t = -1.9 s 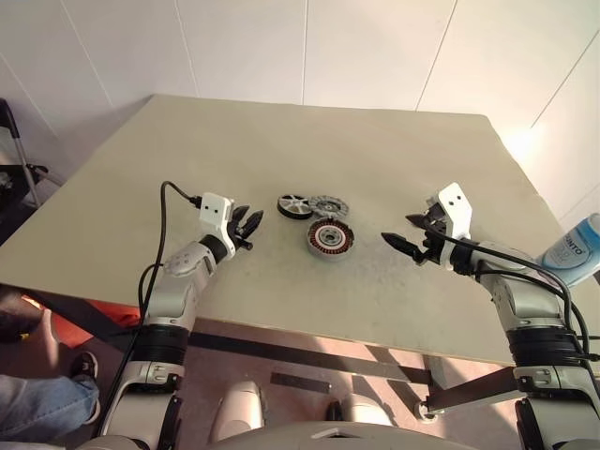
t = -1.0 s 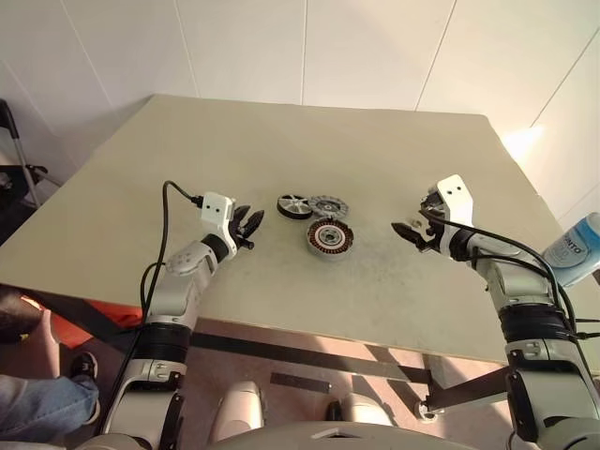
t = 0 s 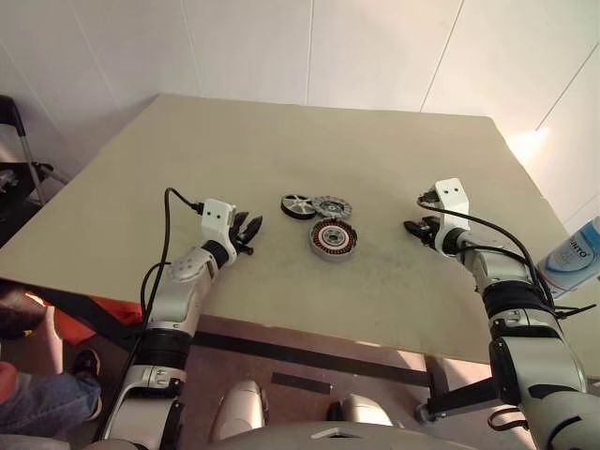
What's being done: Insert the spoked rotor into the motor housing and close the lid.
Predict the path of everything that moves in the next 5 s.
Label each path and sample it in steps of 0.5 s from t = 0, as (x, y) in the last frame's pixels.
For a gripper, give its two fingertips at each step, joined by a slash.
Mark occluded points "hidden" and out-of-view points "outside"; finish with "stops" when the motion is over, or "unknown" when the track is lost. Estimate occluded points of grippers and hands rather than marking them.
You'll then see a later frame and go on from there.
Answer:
small metal gear: (421, 225) hidden (425, 226) (364, 215) (350, 223) (336, 232) (331, 235) stops
left gripper: (248, 212)/(262, 217) (248, 212)/(262, 217) (247, 212)/(262, 217) (253, 208)/(267, 213) (254, 209)/(267, 213) (254, 209)/(267, 213) (253, 210)/(266, 214) (252, 211)/(266, 214) (252, 209)/(266, 212) (279, 204)/(289, 204) (290, 204)/(296, 207)
right gripper: (403, 222)/(422, 218) (421, 228)/(427, 225) (422, 228)/(426, 225) (361, 217)/(366, 212) (346, 228)/(357, 217) (331, 238)/(349, 223) (326, 240)/(342, 226) (327, 237)/(336, 230) (333, 223)/(337, 220) (334, 217)/(338, 214) (338, 216)/(342, 214)

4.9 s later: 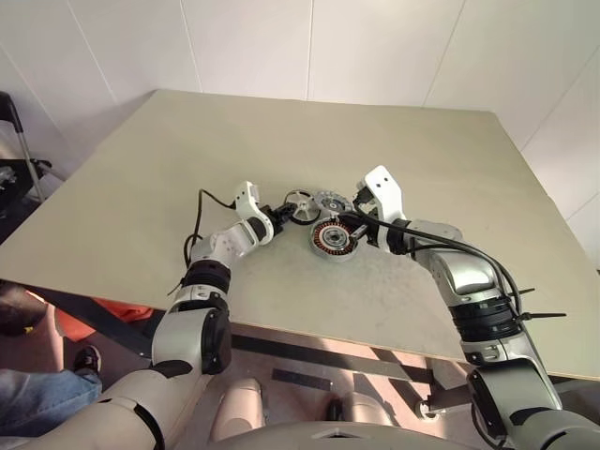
spoked rotor: (302, 207) (301, 209) (301, 211) (308, 214) (336, 223) (338, 234) (339, 238) stops
left gripper: (291, 203)/(296, 206) (289, 206)/(295, 209) (288, 209)/(293, 211) (295, 211)/(299, 214) (320, 218)/(325, 222) (325, 225)/(328, 229) (315, 216)/(320, 220) (299, 210)/(304, 212) (289, 211)/(292, 213) (278, 218)/(281, 220) (282, 223)/(285, 225)
right gripper: (337, 217)/(340, 214) (343, 216)/(347, 213) (350, 215)/(354, 212) (362, 216)/(365, 213) (383, 219)/(387, 216) (386, 219)/(389, 216) (369, 209)/(373, 206) (344, 219)/(348, 216) (350, 246)/(352, 243) (356, 255)/(358, 251) (361, 278)/(363, 273)

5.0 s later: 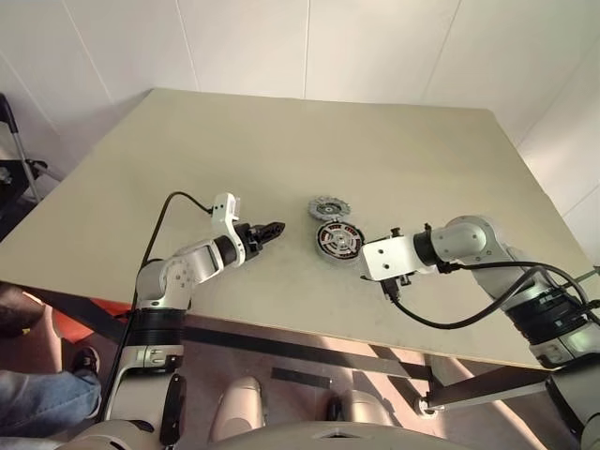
spoked rotor: (340, 240) (339, 240) (337, 241) (340, 231) (329, 225) (317, 226) (307, 228) (304, 231) (306, 231) (308, 229) (313, 225)
round motor housing with copper coils: (339, 244) (338, 244) (337, 244) (338, 235) (328, 230) (316, 231) (308, 233) (304, 233) (306, 233) (308, 232) (313, 228)
gray motor lid: (329, 208) (323, 210) (318, 212) (326, 209) (331, 208) (332, 210) (336, 214) (340, 217) (341, 217) (343, 221) (349, 231)
left gripper: (282, 223)/(285, 225) (282, 225)/(285, 227) (281, 228)/(284, 230) (284, 231)/(286, 233) (281, 236)/(284, 238) (278, 238)/(281, 240) (278, 236)/(281, 238) (281, 228)/(285, 229) (281, 231)/(284, 233) stops
right gripper: (361, 278)/(363, 273) (356, 272)/(356, 259) (352, 267)/(349, 245) (345, 255)/(348, 235) (319, 238)/(325, 225) (305, 218)/(310, 211) (311, 193)/(314, 188) (331, 191)/(335, 185) (322, 237)/(331, 221) (318, 251)/(328, 230) (322, 248)/(328, 224)

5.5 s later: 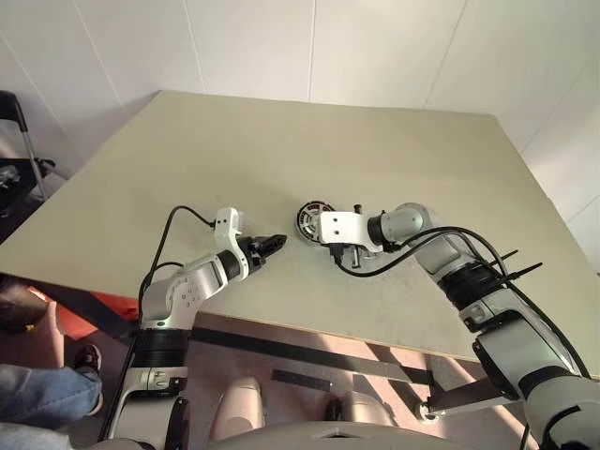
spoked rotor: (317, 221) (314, 232) (309, 238) (310, 240) stops
round motor housing with copper coils: (317, 224) (314, 236) (309, 242) (310, 243) stops
gray motor lid: (354, 242) (355, 257) (355, 264) (356, 263) (358, 263) (359, 262) (360, 262) (361, 261) (359, 266) (357, 260) (352, 265)
right gripper: (326, 246)/(328, 219) (317, 253)/(327, 232) (309, 253)/(319, 230) (335, 235)/(340, 224) (362, 264)/(365, 261) (361, 285)/(364, 282) (359, 259)/(362, 256) (360, 238)/(362, 235) (358, 263)/(360, 259) (352, 249)/(355, 246) (339, 244)/(341, 242)

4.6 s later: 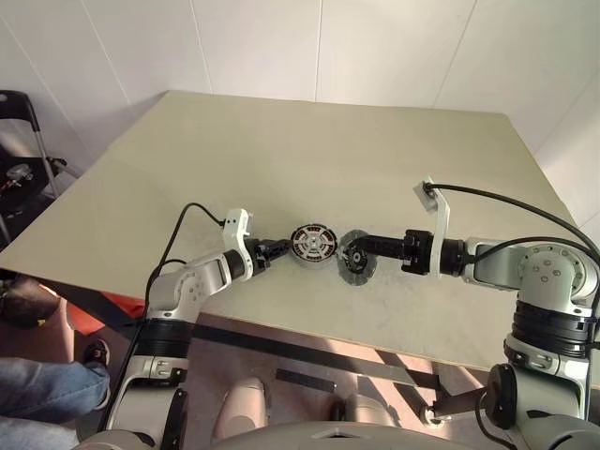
gray motor lid: (356, 258) (351, 267) (359, 263) (356, 268) (344, 270) (353, 271) (357, 271) (355, 272) (352, 262) (355, 247) (357, 249)
right gripper: (351, 244)/(353, 241) (336, 245)/(338, 242) (354, 265)/(357, 262) (354, 272)/(357, 269) (336, 253)/(338, 250) (342, 250)/(344, 247) (361, 289)/(364, 286) (349, 307)/(352, 304) (337, 288)/(340, 285) (349, 271)/(352, 268) (354, 269)/(357, 265)

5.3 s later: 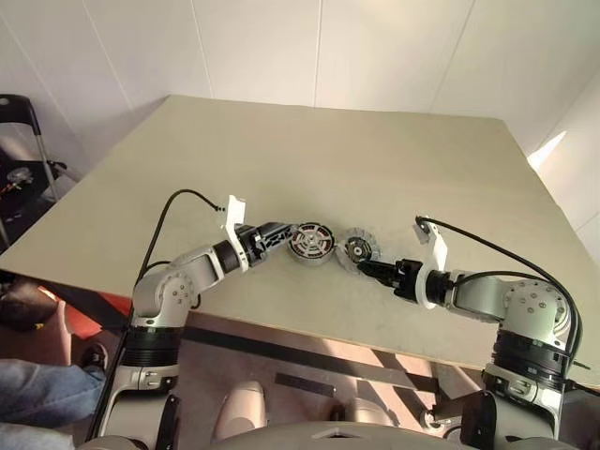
spoked rotor: (311, 240) (310, 239) (308, 242) (305, 242) (300, 240) stops
round motor housing with copper coils: (311, 244) (310, 243) (308, 246) (305, 246) (301, 244) stops
gray motor lid: (358, 250) (353, 247) (354, 250) (351, 251) (346, 242) (343, 232) (344, 233) (342, 222) (307, 224) (299, 226) (299, 226)
left gripper: (293, 224)/(298, 228) (291, 229)/(296, 233) (290, 232)/(295, 236) (289, 234)/(293, 237) (287, 234)/(292, 238) (287, 234)/(292, 237) (287, 236)/(291, 239) (285, 239)/(290, 243) (280, 241)/(284, 244) (273, 239)/(277, 242) (267, 237)/(270, 240)
right gripper: (357, 267)/(360, 263) (362, 264)/(351, 249) (375, 259)/(359, 241) (371, 260)/(356, 242) (356, 257)/(340, 239) (341, 248)/(325, 232) (342, 242)/(329, 228) (332, 226)/(322, 211) (293, 219)/(284, 204) (283, 225)/(277, 212) (280, 234)/(279, 222)

